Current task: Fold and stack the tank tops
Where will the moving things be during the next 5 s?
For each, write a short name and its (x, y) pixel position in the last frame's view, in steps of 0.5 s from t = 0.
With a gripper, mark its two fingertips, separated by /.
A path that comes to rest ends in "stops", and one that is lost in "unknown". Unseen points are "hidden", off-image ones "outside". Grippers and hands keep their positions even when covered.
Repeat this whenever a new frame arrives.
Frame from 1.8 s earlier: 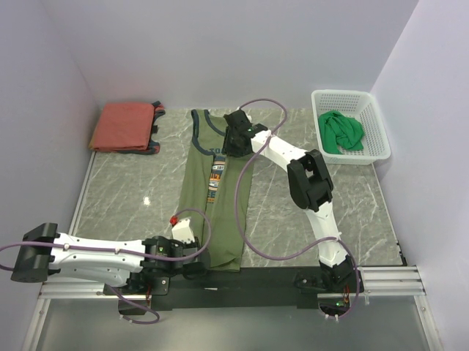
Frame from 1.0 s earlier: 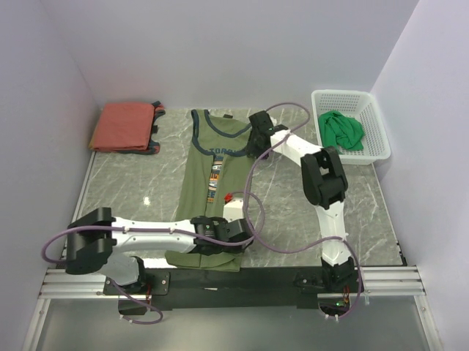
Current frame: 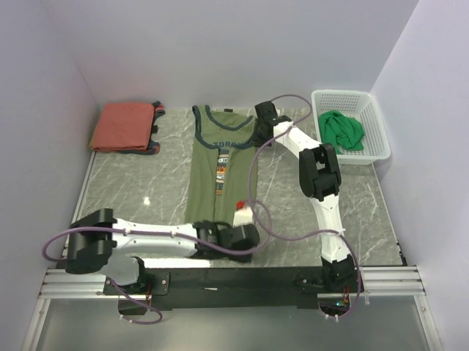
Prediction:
robot's left gripper: (251, 255)/(251, 255) (224, 169)/(224, 169) (214, 191)/(218, 189) (212, 217)/(218, 215) (220, 234)/(226, 233) (222, 243)/(228, 243) (225, 244)/(225, 244) (223, 242)/(229, 242) (224, 243)/(227, 243) (222, 242)/(226, 242) (215, 235)/(218, 235)
robot's right gripper: (256, 146)/(256, 146) (265, 133)/(278, 137) (231, 120)/(239, 122) (221, 143)/(228, 145) (218, 139)/(225, 141) (218, 140)/(223, 141) (218, 141)/(222, 142) stops

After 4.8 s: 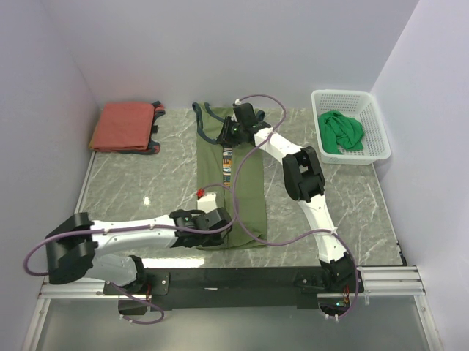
robot's left gripper: (217, 239)/(220, 238) (208, 236)/(212, 236) (207, 241)/(209, 241) (208, 242)/(208, 242) (206, 243)/(206, 243) (205, 239)/(212, 238) (201, 230)/(208, 228) (242, 216)/(250, 216) (256, 220)/(262, 221) (259, 220)/(263, 221) (262, 221)/(265, 222)
robot's right gripper: (216, 142)/(220, 143) (219, 144)/(219, 144) (223, 140)/(223, 140) (228, 139)/(229, 139) (233, 139)/(233, 139) (233, 137)/(241, 139) (257, 181)/(266, 182) (263, 221)/(271, 222) (263, 228)/(269, 230) (264, 233)/(265, 233) (269, 237)/(269, 237)

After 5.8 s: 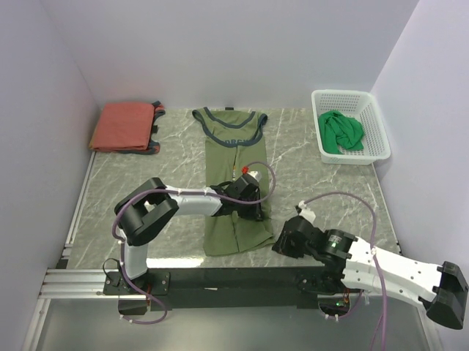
olive green tank top: (236, 181) (236, 181) (236, 181) (236, 181) (236, 181) (236, 182) (236, 190) (236, 182) (236, 168) (236, 162) (236, 162)
robot's left gripper: (260, 217)/(262, 217) (251, 217)/(258, 218) (207, 233)/(218, 228) (196, 244)/(208, 238) (201, 245)/(210, 241) (206, 248)/(210, 246) (210, 261)/(211, 261) (216, 225)/(216, 224) (217, 167)/(217, 167) (202, 161)/(215, 150) (196, 209)/(210, 198)
robot's right gripper: (273, 248)/(277, 249) (272, 218)/(279, 219) (257, 234)/(265, 234) (262, 243)/(271, 244) (265, 242)/(275, 243) (263, 249)/(269, 249) (258, 263)/(258, 263) (260, 230)/(260, 230) (265, 175)/(265, 175) (253, 146)/(270, 151) (267, 198)/(279, 202)

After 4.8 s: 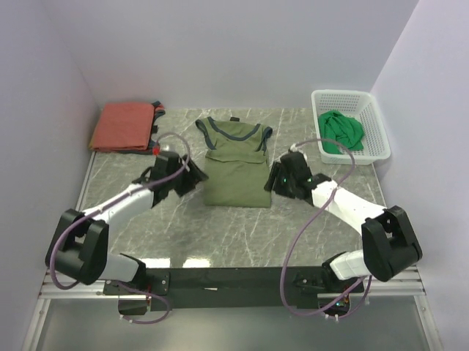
olive green tank top: (236, 162) (236, 162) (236, 162) (235, 190) (236, 205) (236, 207) (236, 207) (236, 207) (236, 208) (238, 207) (236, 211)
robot's left gripper: (195, 186)/(207, 176) (200, 207)/(212, 196) (208, 201)/(209, 200) (203, 223)/(203, 223) (185, 239)/(198, 231) (189, 167)/(191, 165) (237, 150)/(242, 147) (246, 165)/(248, 164) (251, 177)/(253, 176) (247, 185)/(247, 185) (240, 193)/(240, 193)
robot's right gripper: (266, 187)/(279, 191) (266, 200)/(276, 204) (267, 203)/(267, 203) (261, 228)/(261, 228) (255, 245)/(270, 248) (259, 164)/(266, 167) (277, 168)/(288, 177) (279, 166)/(286, 176) (279, 171)/(279, 171) (271, 152)/(271, 152) (277, 160)/(289, 166)

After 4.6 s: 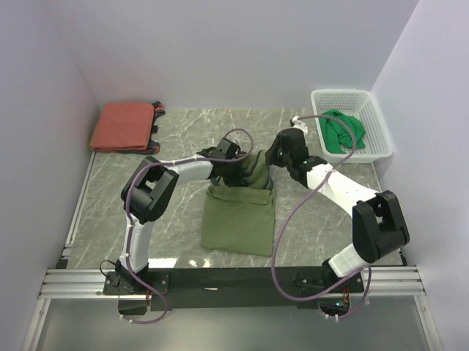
olive green tank top: (239, 207) (236, 211) stops
robot's left gripper: (246, 186)/(246, 186) (239, 194)/(239, 194) (235, 199)/(235, 199) (235, 199)/(235, 199) (235, 199)/(235, 199) (235, 200)/(235, 200) (235, 200)/(235, 200) (235, 200)/(235, 200) (235, 201)/(235, 201) (235, 200)/(235, 200) (233, 196)/(237, 196)
robot's right gripper: (268, 154)/(271, 155) (278, 159)/(289, 165) (273, 178)/(281, 184) (269, 179)/(270, 179) (275, 156)/(275, 156) (272, 149)/(279, 153) (271, 171)/(276, 174) (266, 174)/(271, 179) (270, 162)/(270, 162) (269, 143)/(271, 143) (278, 148)/(288, 152)

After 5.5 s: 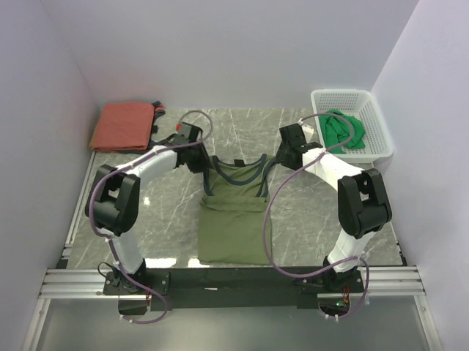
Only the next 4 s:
olive green tank top: (235, 211) (235, 211) (235, 211) (237, 197) (238, 195) stops
robot's left gripper: (207, 170)/(214, 167) (196, 162)/(204, 157) (203, 160)/(203, 160) (208, 140)/(208, 140) (212, 128)/(223, 123) (199, 172)/(211, 164) (196, 233)/(209, 225) (191, 245)/(204, 236) (204, 238)/(210, 234)
robot's right gripper: (280, 161)/(292, 165) (269, 157)/(280, 161) (269, 165)/(278, 168) (274, 148)/(275, 149) (264, 146)/(276, 148) (274, 184)/(286, 188) (269, 236)/(279, 240) (267, 245)/(267, 245) (271, 238)/(271, 238)

